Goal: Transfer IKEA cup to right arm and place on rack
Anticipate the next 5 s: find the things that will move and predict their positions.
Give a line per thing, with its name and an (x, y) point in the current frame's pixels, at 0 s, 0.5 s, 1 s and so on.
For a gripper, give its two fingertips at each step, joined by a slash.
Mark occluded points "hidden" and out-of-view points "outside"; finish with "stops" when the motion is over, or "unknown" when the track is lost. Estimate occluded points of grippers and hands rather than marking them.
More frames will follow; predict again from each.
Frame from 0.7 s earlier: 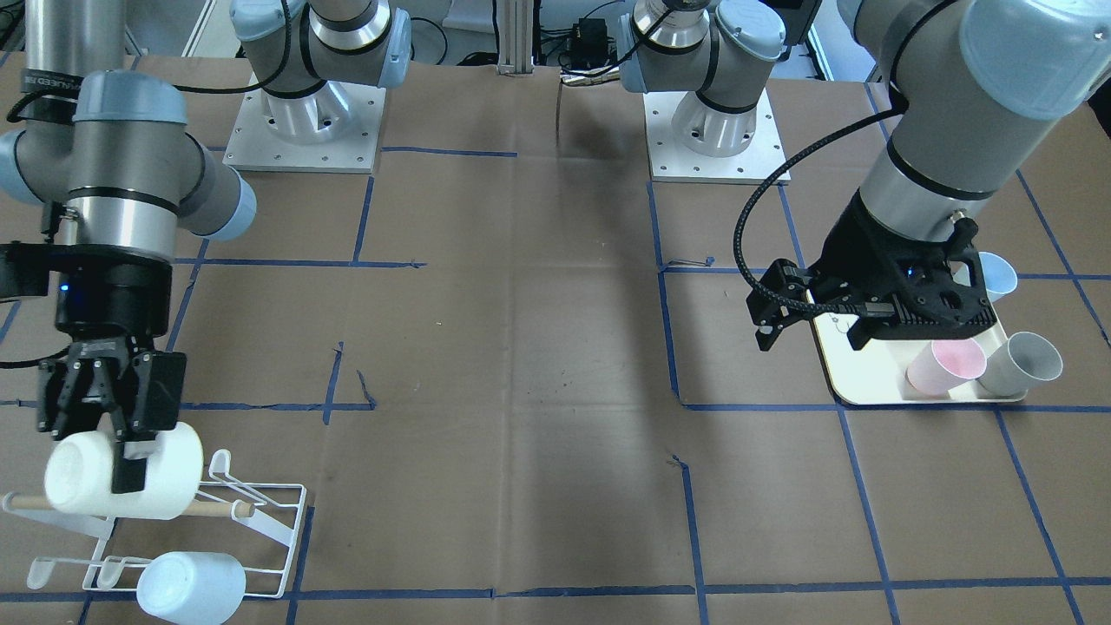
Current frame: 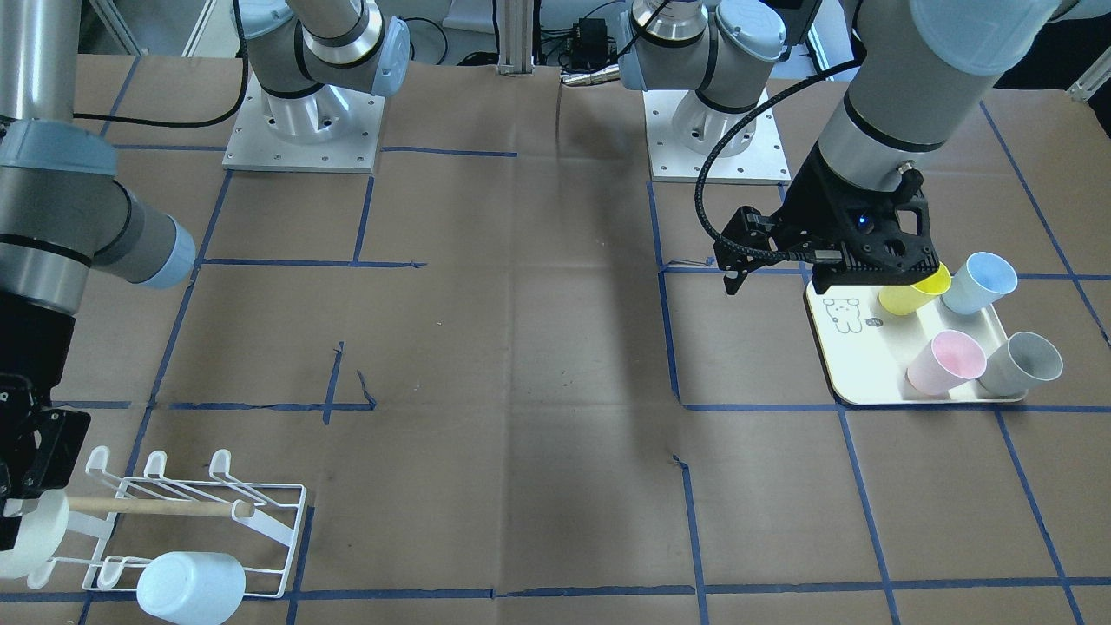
white cup: (16, 535) (11, 551) (6, 567) (29, 577) (59, 585) (64, 581) (68, 577) stops
robot's left gripper: (809, 283)/(730, 283) (810, 266)/(731, 268) (815, 264)/(736, 266) (812, 264)/(733, 265) (809, 264)/(731, 265) stops
robot's right gripper: outside outside outside outside (27, 568)/outside (20, 562)/outside outside (58, 492)/outside (160, 432)/(55, 443) (237, 362)/(140, 369) (299, 239)/(212, 242)

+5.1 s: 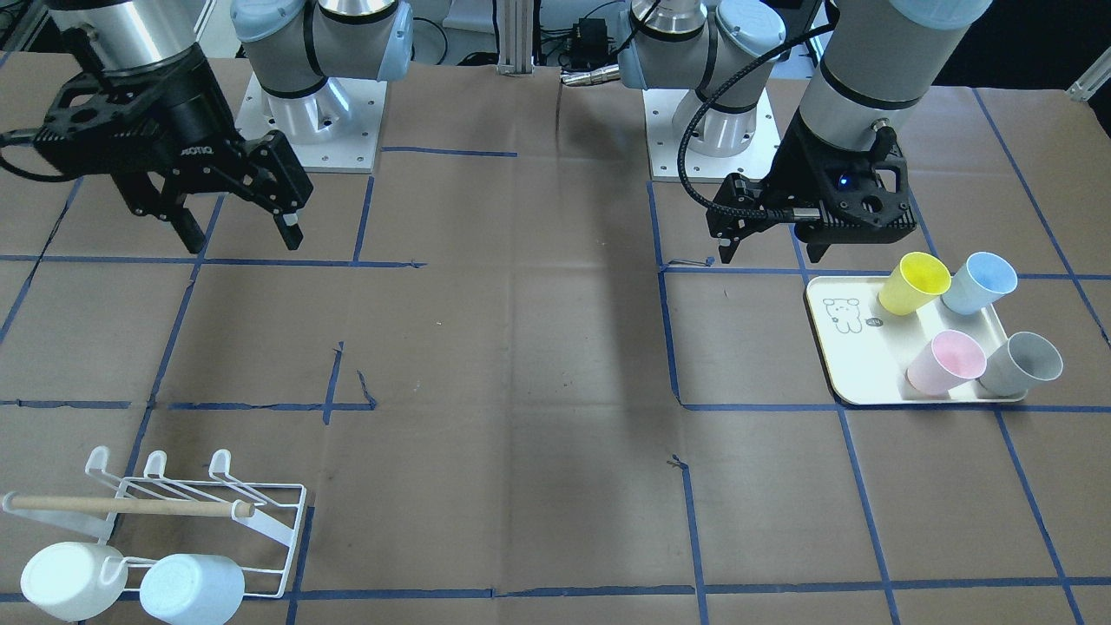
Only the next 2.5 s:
robot's right gripper: (309, 224)/(221, 226) (326, 205)/(238, 203) stops

